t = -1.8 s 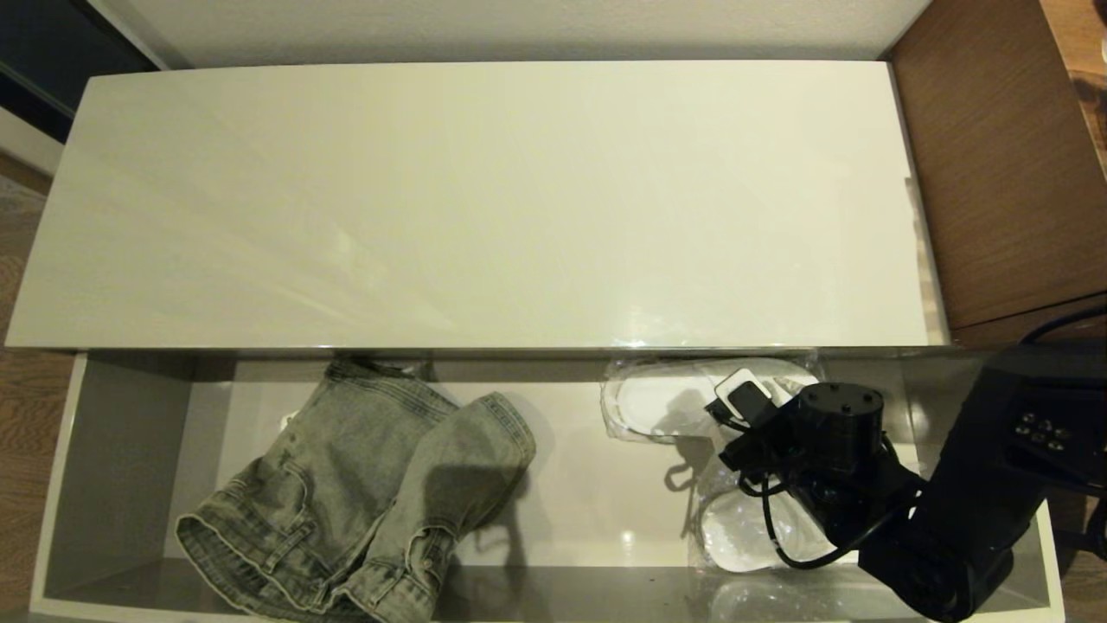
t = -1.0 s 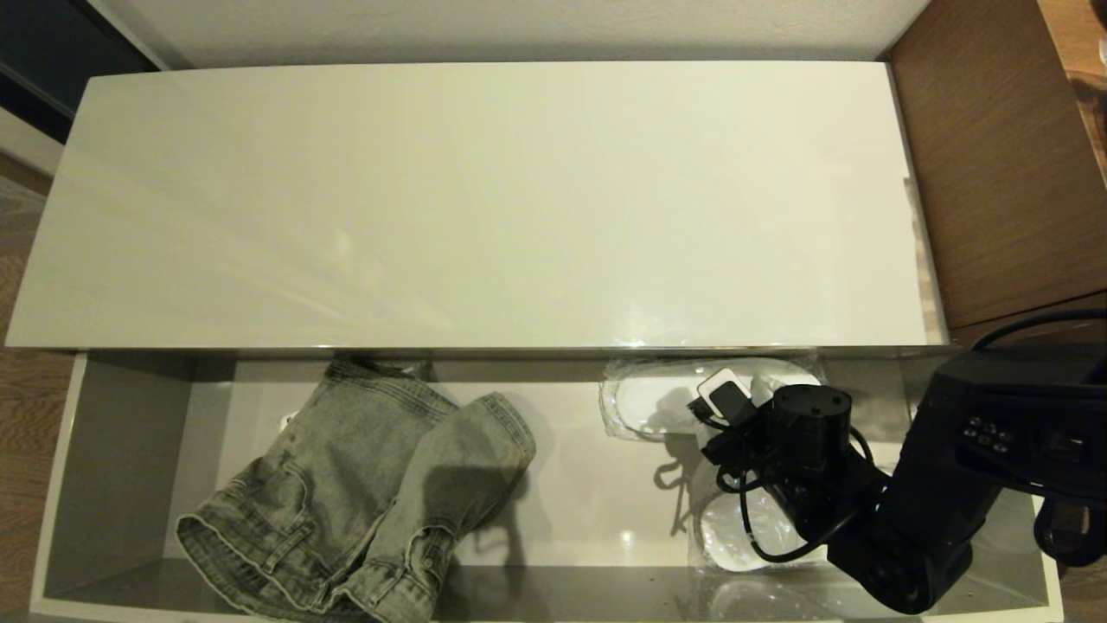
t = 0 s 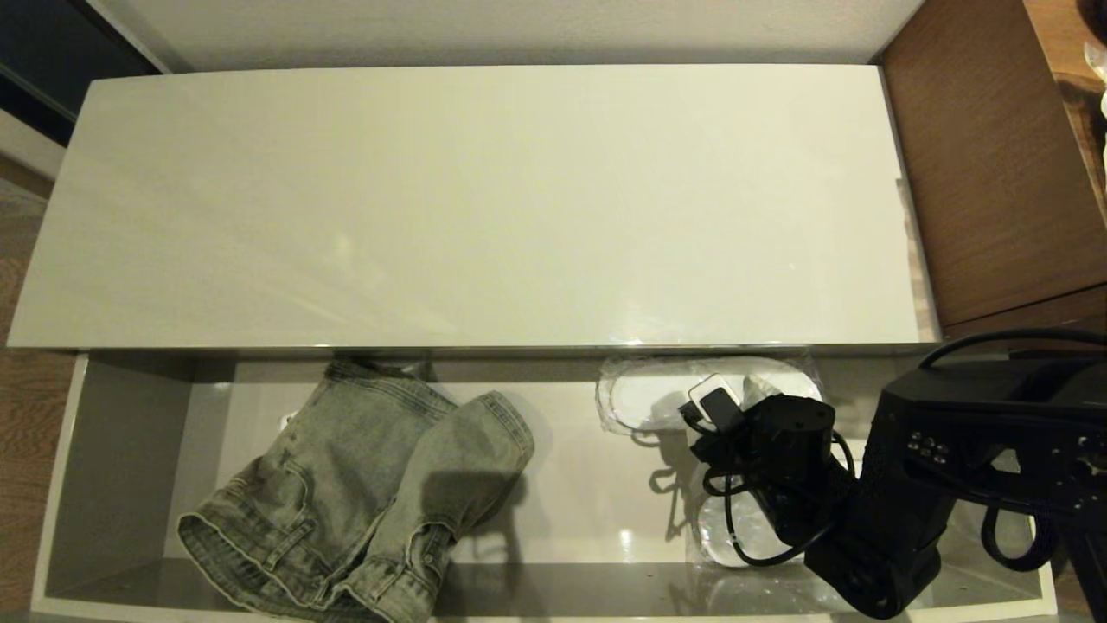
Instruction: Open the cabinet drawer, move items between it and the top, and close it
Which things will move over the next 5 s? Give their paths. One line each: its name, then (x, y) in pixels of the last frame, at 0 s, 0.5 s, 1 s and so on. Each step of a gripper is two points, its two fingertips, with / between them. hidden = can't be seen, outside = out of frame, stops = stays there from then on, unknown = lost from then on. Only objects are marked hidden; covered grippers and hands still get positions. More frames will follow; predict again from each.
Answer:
white slippers in plastic wrap: (711, 395) (709, 388) (708, 382) (710, 383) (715, 395) (723, 400) (733, 403) (749, 401) (771, 406) (796, 403) (814, 379)
robot's right gripper: (682, 439)/(737, 395) (676, 438)/(729, 396) (674, 442)/(724, 401) (687, 437)/(714, 415) (704, 444)/(730, 421) (716, 443)/(736, 426) (738, 425)/(739, 424) (759, 408)/(760, 407) (786, 424)/(787, 423) (818, 420)/(819, 419) (861, 346)/(863, 345)

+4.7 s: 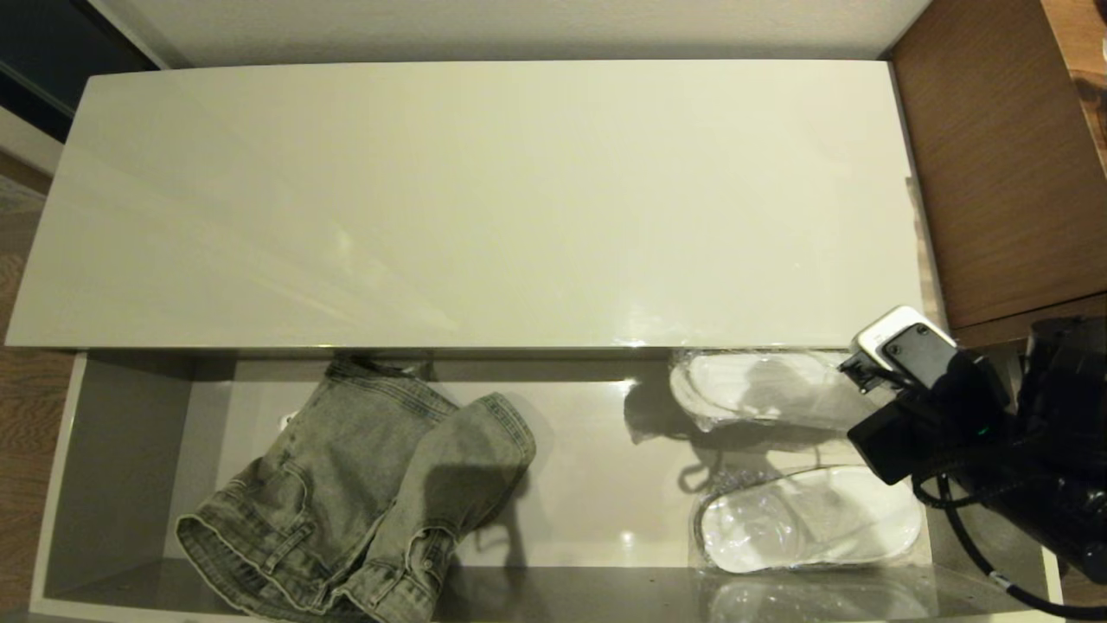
white slippers in plastic wrap: (804, 391) (822, 368) (832, 326) (841, 282) (838, 257) stops
robot's right gripper: (836, 382)/(838, 380) (875, 334)/(877, 332) (909, 294)/(912, 292) (886, 253)/(888, 251) (811, 250)/(814, 249) (796, 252)/(832, 240) (797, 254)/(872, 227) (847, 197)/(966, 172) (944, 164)/(1062, 130) outside outside

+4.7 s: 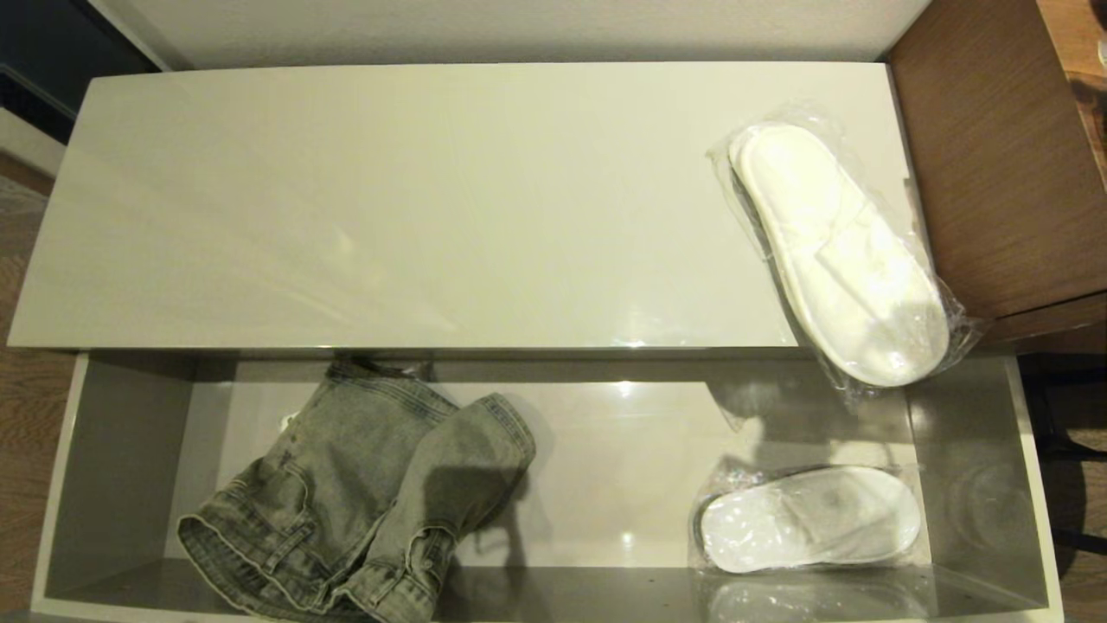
white slippers in plastic wrap: (839, 256) (837, 256) (806, 274) (797, 280) (796, 280) (796, 280) (796, 280) (796, 280) (796, 280) (800, 278) (825, 265)

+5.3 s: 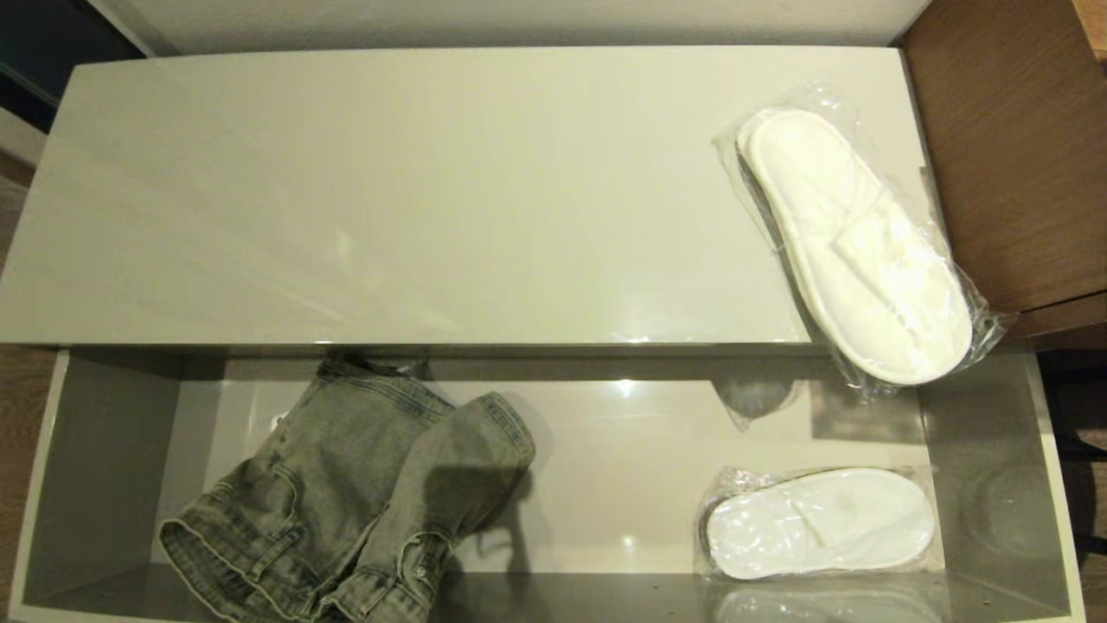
white slippers in plastic wrap: (854, 247) (867, 239) (879, 231) (880, 230) (880, 230) (880, 230) (880, 230) (880, 230) (880, 230) (873, 233) (835, 249)

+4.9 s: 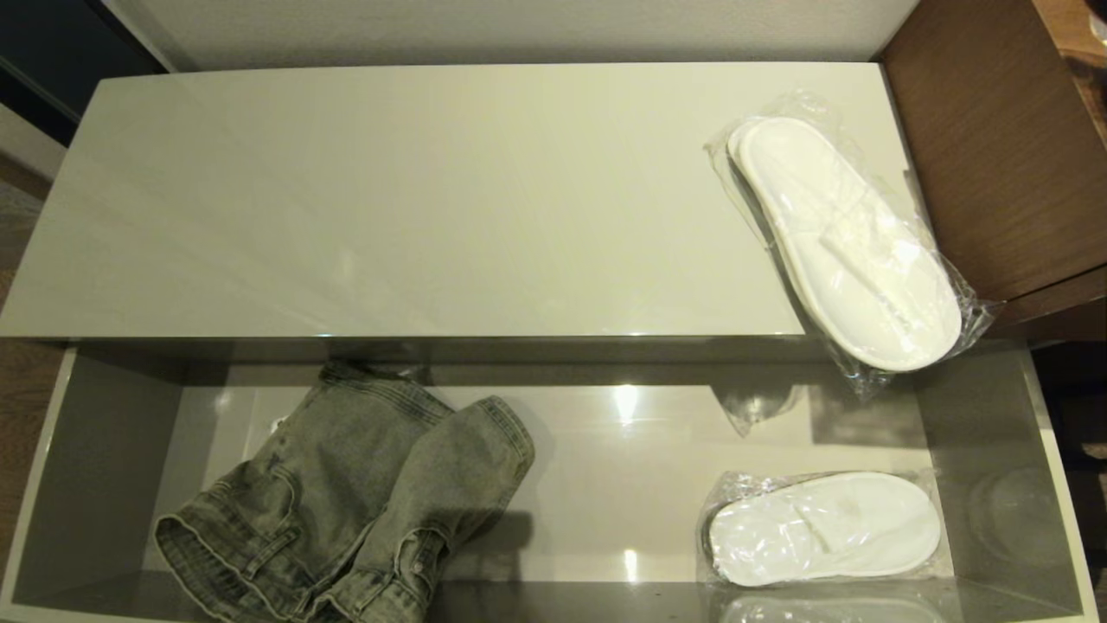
white slippers in plastic wrap: (844, 244) (812, 263) stops

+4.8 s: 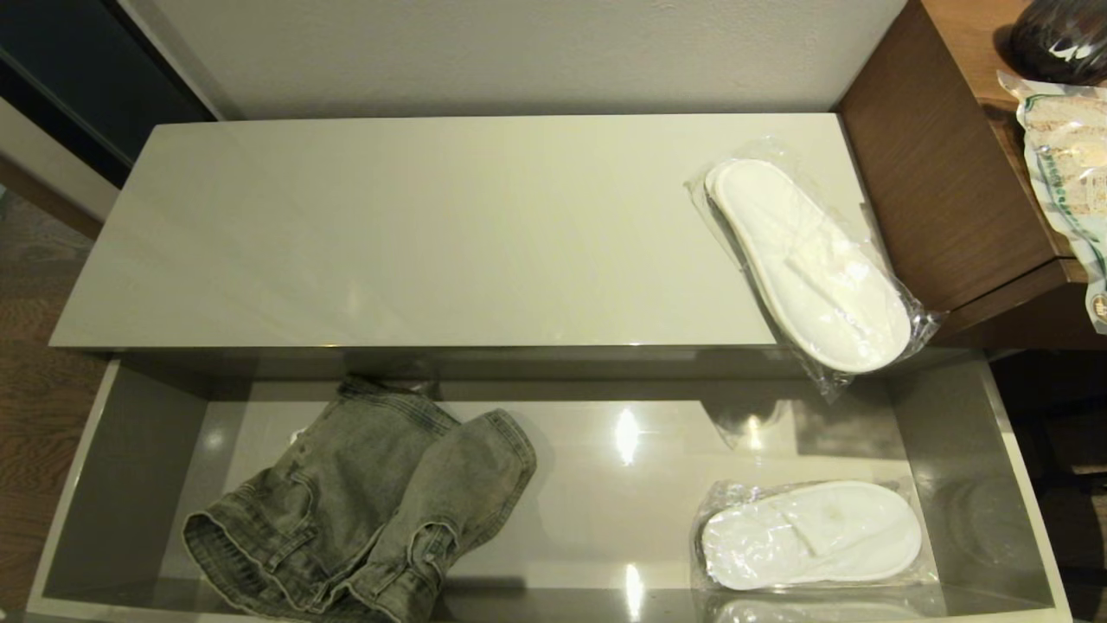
glossy cabinet drawer: (550, 493) (550, 493) (550, 493) (550, 493) (550, 485) (550, 477) (549, 441) (548, 376) stops
robot's left gripper: outside outside outside outside outside outside (304, 537)/(308, 535) (292, 460)/(296, 458) (273, 478)/(277, 476) (153, 570)/(158, 568) outside

